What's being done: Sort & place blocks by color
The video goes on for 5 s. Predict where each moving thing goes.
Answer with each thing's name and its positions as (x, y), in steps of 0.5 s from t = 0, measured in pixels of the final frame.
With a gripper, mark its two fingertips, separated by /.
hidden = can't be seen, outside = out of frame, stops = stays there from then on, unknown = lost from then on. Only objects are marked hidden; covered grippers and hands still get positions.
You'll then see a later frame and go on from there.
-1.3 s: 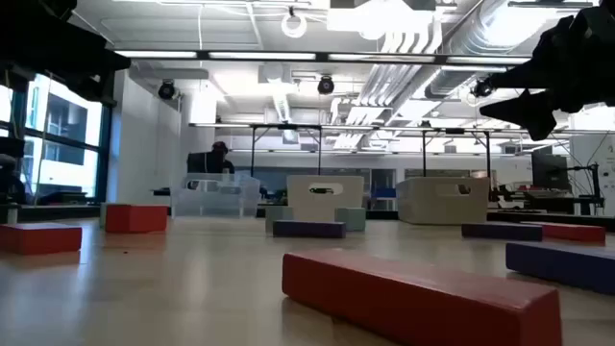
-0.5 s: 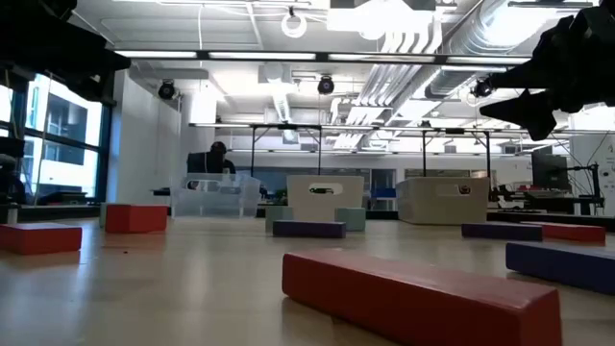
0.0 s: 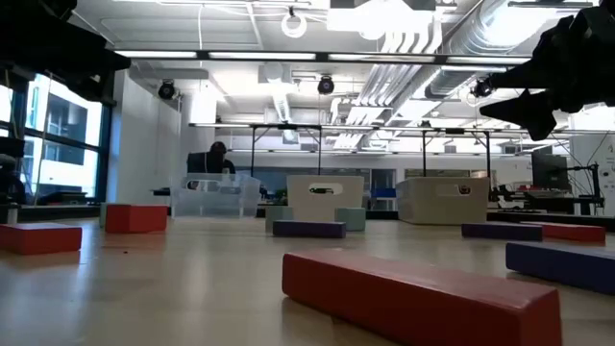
robot's left gripper: (119, 56)/(110, 48) (119, 56)/(110, 48) (119, 56)/(110, 48) (119, 55)/(110, 48) (123, 57)/(115, 50) (127, 61)/(120, 54) (128, 61)/(122, 55) (134, 65)/(128, 59) (137, 59)/(132, 52) (142, 60)/(139, 54) (143, 50)/(140, 43)
robot's right gripper: (489, 86)/(480, 111) (489, 86)/(480, 111) (489, 86)/(480, 111) (489, 86)/(480, 111) (489, 86)/(480, 111) (489, 86)/(480, 111) (487, 27)/(476, 63) outside/(491, 24) (487, 6)/(493, 37) (493, 77)/(520, 104) (508, 121)/(549, 140)

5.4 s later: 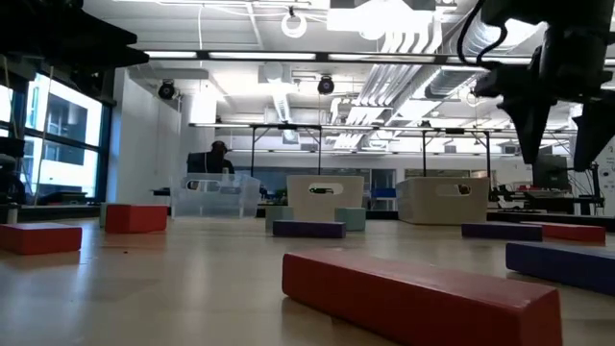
red rectangular block: (564, 232) (564, 232) (564, 232) (564, 232) (562, 231) (560, 231) (490, 185) (430, 147) (430, 146) (438, 163) (441, 187)
robot's left gripper: (143, 50)/(140, 43) (143, 50)/(140, 43) (143, 50)/(140, 43) (143, 50)/(140, 43) (143, 50)/(140, 43) (143, 50)/(140, 43) (143, 50)/(140, 43) (143, 48)/(140, 41) (147, 56)/(147, 49) (146, 64)/(147, 57) (146, 64)/(147, 58)
robot's right gripper: (529, 165)/(576, 172) (542, 204)/(590, 201) (549, 230)/(598, 223) (549, 242)/(598, 233) (561, 247)/(589, 243) (553, 234)/(575, 231) (484, 187)/(503, 188) (421, 144)/(434, 145) (423, 149)/(433, 148) (435, 168)/(445, 167) (435, 196)/(445, 196)

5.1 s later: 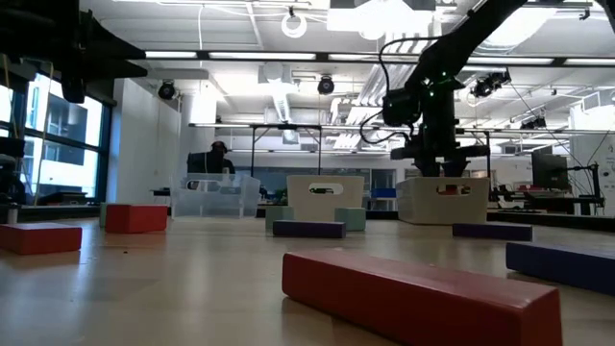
robot's left gripper: (146, 64)/(147, 58) (146, 65)/(147, 59) (145, 66)/(147, 60) (145, 67)/(146, 60) (144, 61)/(146, 55) (143, 60)/(147, 47) (139, 11)/outside outside (184, 45)/(189, 35) (178, 134)/(185, 126) (156, 178)/(165, 173)
robot's right gripper: (436, 200)/(446, 200) (436, 207)/(447, 207) (429, 204)/(449, 203) (424, 178)/(443, 176) (393, 132)/(411, 132) (364, 81)/(382, 86) (346, 30)/(363, 41) (345, 28)/(362, 39) (351, 38)/(367, 47) stops

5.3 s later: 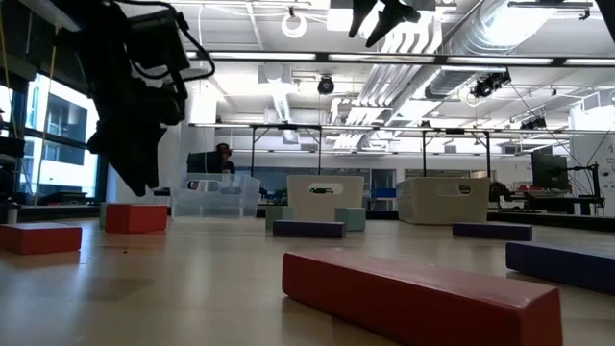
pale green block: (119, 215) (119, 215) (119, 215) (163, 175) (214, 130) (216, 144) (211, 169) (212, 185) (212, 202) (213, 206) (214, 207)
robot's left gripper: (149, 192)/(157, 190) (138, 213)/(145, 214) (135, 222)/(136, 222) (172, 186)/(173, 186) (232, 121)/(232, 121) (219, 147)/(219, 147) (219, 178)/(219, 178) (218, 194)/(218, 194) (215, 197)/(219, 197) (213, 197)/(222, 196) (241, 156)/(247, 154)
robot's right gripper: (352, 39)/(367, 48) (352, 39)/(367, 48) (352, 39)/(367, 48) (351, 39)/(367, 48) (354, 41)/(369, 49) (351, 39)/(363, 46) (352, 42)/(362, 47) (352, 42)/(362, 48) (364, 44)/(375, 53) (371, 33)/(384, 44) (366, 6)/(384, 20)

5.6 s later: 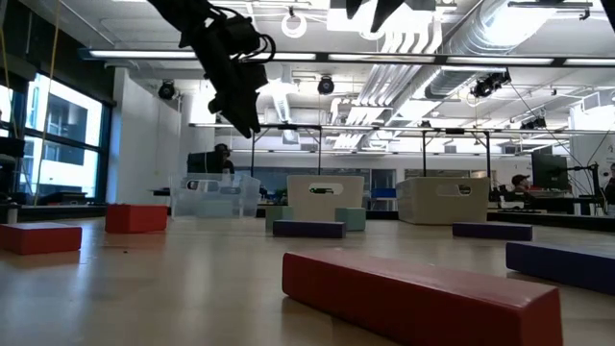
purple rectangular block: (492, 232) (492, 232) (492, 232) (492, 232) (492, 232) (492, 232) (492, 232) (492, 232) (479, 222) (419, 174) (347, 121)
robot's right gripper: (352, 21)/(373, 32) (350, 37)/(367, 47) (353, 42)/(364, 52) (431, 82)/(440, 85) (468, 125)/(479, 131) (483, 178)/(493, 184) (502, 217)/(511, 221) (508, 249)/(516, 246) (495, 235)/(498, 234) (409, 171)/(416, 175) (344, 124)/(351, 128)

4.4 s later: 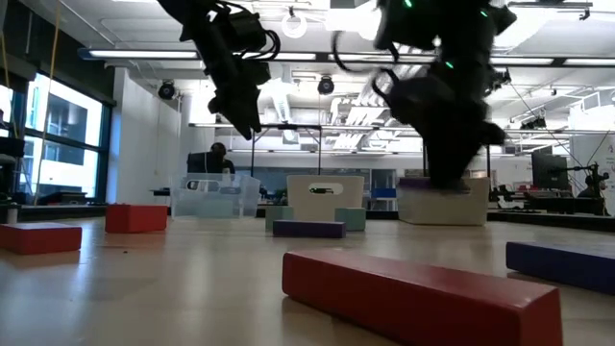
purple rectangular block: (433, 185) (361, 132) (340, 118) (332, 117) (327, 117) (319, 112) (313, 104) (310, 98) (309, 94) stops
robot's left gripper: (252, 134)/(258, 132) (252, 134)/(257, 132) (253, 134)/(258, 131) (289, 107)/(297, 96) (295, 103)/(303, 91) (298, 102)/(306, 89) (299, 103)/(307, 91) (304, 96)/(310, 88) (309, 91)/(309, 90) stops
robot's right gripper: (433, 189)/(440, 191) (354, 129)/(361, 133) (328, 116)/(334, 119) (332, 120)/(336, 122) (330, 122)/(333, 122) (323, 120)/(324, 120) (316, 113)/(318, 112) (308, 103)/(311, 104) (311, 105)/(314, 105) (310, 97)/(313, 96) (313, 101)/(316, 100)

